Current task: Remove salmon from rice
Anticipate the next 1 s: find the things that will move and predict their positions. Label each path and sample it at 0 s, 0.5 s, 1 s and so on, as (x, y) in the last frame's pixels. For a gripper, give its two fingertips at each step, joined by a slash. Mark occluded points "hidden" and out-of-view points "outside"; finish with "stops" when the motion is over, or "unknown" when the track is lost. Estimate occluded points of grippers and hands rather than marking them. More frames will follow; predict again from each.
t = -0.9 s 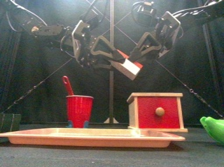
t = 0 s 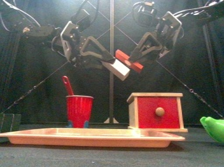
white wooden rice block: (115, 68) (103, 66) (100, 64)
orange toy salmon slice: (129, 61) (134, 61) (135, 61)
left gripper: (114, 61)/(108, 68) (101, 59)/(95, 66) (98, 57)/(93, 64)
right gripper: (129, 61)/(134, 63) (135, 60)/(139, 62) (135, 60)/(139, 62)

